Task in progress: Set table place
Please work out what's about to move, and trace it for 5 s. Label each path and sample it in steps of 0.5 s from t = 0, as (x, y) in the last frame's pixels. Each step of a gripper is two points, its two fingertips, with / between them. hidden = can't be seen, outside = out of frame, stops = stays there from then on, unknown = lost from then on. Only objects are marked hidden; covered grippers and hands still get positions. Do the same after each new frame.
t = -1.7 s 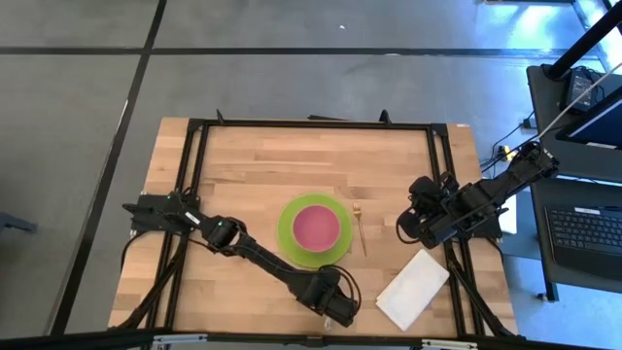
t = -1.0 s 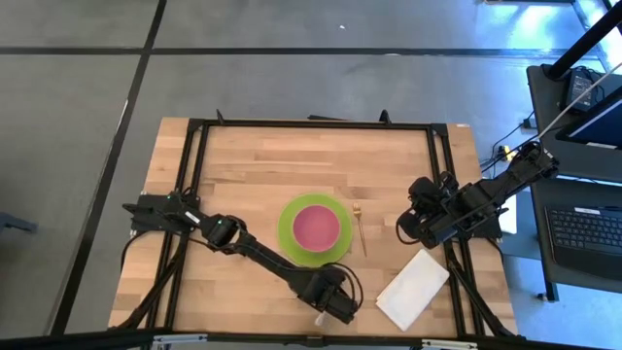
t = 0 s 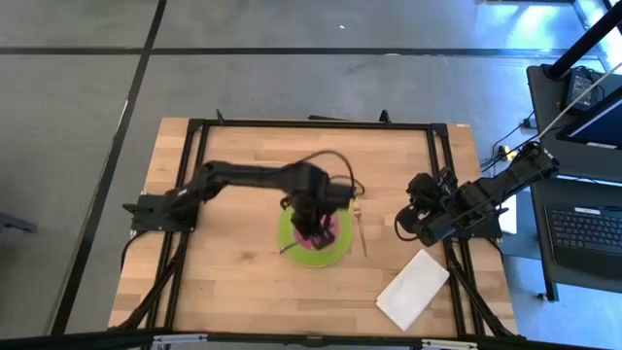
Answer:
metal spoon with blue handle: (303, 240) (294, 235) (293, 234) (298, 235) (301, 237) stops
robot's left gripper: (307, 240)/(307, 240) (294, 230)/(294, 230) (291, 234)/(291, 234) (299, 234)/(299, 234) (301, 237)/(301, 237) (299, 235)/(303, 238) (320, 215)/(322, 217) (292, 179)/(293, 181) (217, 147)/(217, 147) (224, 172)/(224, 173) (221, 188)/(221, 188)
robot's right gripper: (408, 192)/(408, 192) (408, 192)/(408, 192) (407, 192)/(408, 191) (406, 192)/(407, 191) (406, 193)/(406, 192) (406, 193)/(406, 192) (406, 193)/(406, 192) (414, 189)/(414, 189) (434, 156)/(435, 156) (396, 174)/(396, 174) (417, 159)/(417, 159)

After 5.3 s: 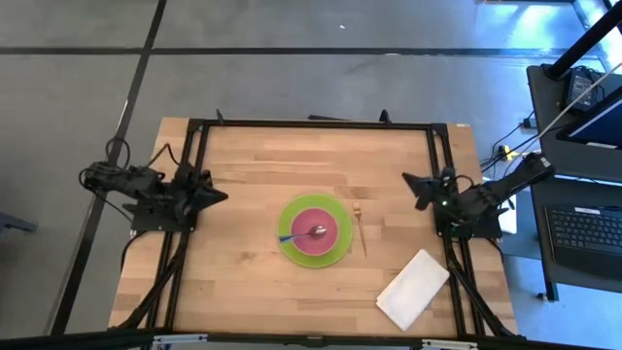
robot's left gripper: (229, 197)/(229, 197) (234, 199)/(234, 200) (234, 187)/(234, 190) (220, 214)/(217, 218) (221, 221)/(218, 225) (226, 223)/(225, 225) (237, 230)/(237, 231) stops
robot's right gripper: (404, 173)/(404, 173) (396, 184)/(396, 184) (390, 197)/(390, 196) (390, 205)/(390, 204) (384, 207)/(384, 206) (384, 204)/(384, 203) (384, 204)/(384, 203) (384, 208)/(384, 208) (384, 209)/(384, 209) (392, 203)/(392, 203) (392, 203)/(392, 203)

